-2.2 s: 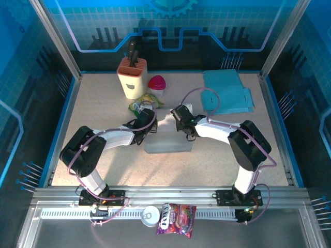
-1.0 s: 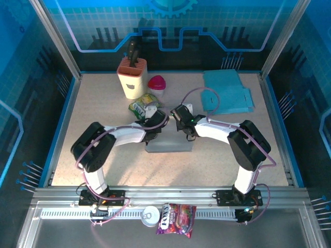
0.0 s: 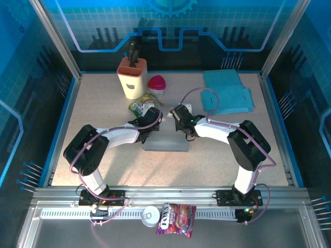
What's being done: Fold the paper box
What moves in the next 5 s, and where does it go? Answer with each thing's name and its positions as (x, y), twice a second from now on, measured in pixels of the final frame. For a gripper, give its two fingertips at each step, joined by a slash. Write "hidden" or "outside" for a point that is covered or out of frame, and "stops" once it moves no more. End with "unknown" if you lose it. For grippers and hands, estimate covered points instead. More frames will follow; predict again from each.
robot's left gripper: (147, 120)/(154, 120) (146, 120)/(156, 121) (142, 125)/(149, 126) (144, 121)/(149, 121) (147, 122)/(147, 122) (147, 122)/(147, 122) (146, 121)/(147, 121) (146, 121)/(146, 121) (147, 121)/(147, 121) (147, 120)/(148, 120) (150, 120)/(150, 120)

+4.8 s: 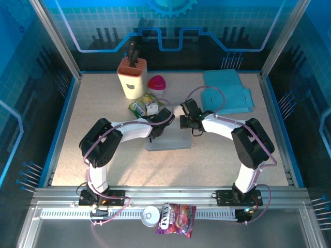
gray and white paper box: (168, 130) (174, 134) (178, 134) (179, 134) (179, 134) (179, 134) (178, 134) (178, 135) (178, 135) (178, 132) (175, 132)
robot's left gripper: (148, 120)/(148, 120) (153, 126)/(153, 126) (158, 126)/(158, 126) (158, 126)/(158, 126) (158, 125)/(159, 125) (158, 125)/(159, 125) (159, 125)/(159, 125) (160, 125)/(160, 125) (160, 124)/(160, 124) (160, 121)/(160, 121) (155, 121)/(156, 121)
robot's right gripper: (186, 121)/(186, 121) (191, 125)/(191, 125) (196, 125)/(196, 125) (190, 124)/(197, 124) (193, 122)/(203, 122) (194, 122)/(199, 122) (197, 121)/(197, 121) (199, 124)/(199, 124) (199, 126)/(199, 126) (199, 124)/(199, 124) (195, 123)/(195, 123)

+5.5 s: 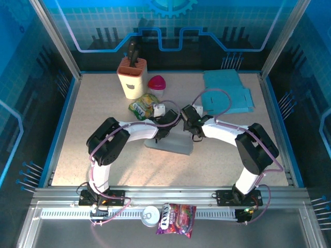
gray and white paper box: (172, 132) (173, 130) (177, 127) (189, 134) (185, 136) (185, 136) (185, 136) (185, 136) (187, 141) (189, 145) (189, 145)
robot's left gripper: (153, 120)/(156, 120) (150, 119)/(163, 119) (141, 114)/(155, 113) (134, 125)/(147, 124) (140, 142)/(151, 141) (146, 140)/(156, 140) (144, 144)/(153, 144) (143, 145)/(153, 145) (143, 145)/(152, 145) (144, 148)/(152, 148) (145, 152)/(154, 153)
robot's right gripper: (193, 124)/(194, 124) (194, 125)/(194, 125) (201, 133)/(201, 133) (200, 153)/(200, 153) (192, 156)/(196, 166) (191, 127)/(198, 135) (174, 125)/(184, 124) (167, 128)/(173, 128) (177, 124)/(177, 124) (186, 125)/(186, 125) (186, 114)/(191, 123)

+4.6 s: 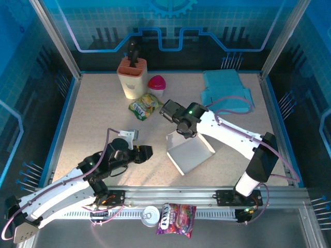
gray and white paper box: (189, 146) (189, 145) (189, 145) (192, 144) (193, 144) (180, 137) (175, 134) stops
robot's left gripper: (144, 148)/(152, 149) (147, 154)/(156, 155) (160, 146)/(169, 149) (165, 142)/(168, 143) (167, 140)/(167, 140) (152, 126)/(153, 126) (151, 123)/(151, 123) (152, 123)/(152, 123) stops
robot's right gripper: (188, 124)/(188, 125) (190, 107)/(196, 116) (211, 109)/(220, 112) (208, 113)/(216, 115) (208, 113)/(215, 115) (206, 119)/(214, 120) (197, 124)/(207, 122) (193, 116)/(199, 113) (193, 117)/(199, 115) (195, 118)/(199, 116) (197, 120)/(200, 119)

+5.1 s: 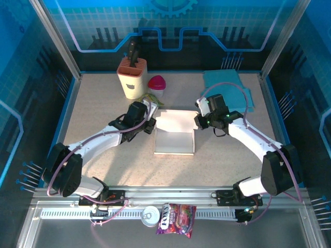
robot's left gripper: (153, 120)/(153, 120) (155, 121)/(155, 122) (157, 116)/(157, 116) (159, 119)/(159, 119) (162, 129)/(162, 129) (156, 129)/(162, 132) (140, 124)/(152, 126) (140, 112)/(149, 106) (148, 119)/(154, 113) (151, 117)/(157, 111) (148, 119)/(154, 111)
robot's right gripper: (197, 120)/(199, 119) (196, 120)/(196, 120) (195, 115)/(195, 115) (196, 118)/(196, 118) (194, 124)/(194, 124) (196, 123)/(196, 123) (196, 123)/(196, 123) (196, 123)/(196, 123) stops

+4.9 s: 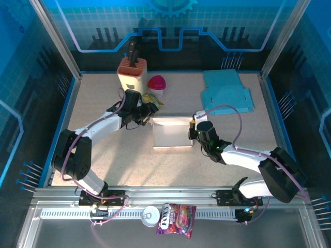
robot's left gripper: (151, 118)/(157, 111) (147, 121)/(153, 112) (151, 122)/(157, 113) (153, 121)/(157, 114) (153, 125)/(156, 119) (152, 129)/(156, 124) (151, 129)/(155, 125) (151, 130)/(155, 126) (150, 131)/(156, 127) (150, 132)/(157, 128) (151, 136)/(157, 132)
robot's right gripper: (193, 122)/(193, 122) (193, 122)/(193, 122) (193, 122)/(193, 122) (192, 121)/(192, 121) (192, 123)/(192, 123) (190, 129)/(194, 128) (186, 137)/(197, 136) (197, 120)/(208, 124) (189, 122)/(197, 126) (190, 131)/(197, 133) (190, 135)/(197, 136)

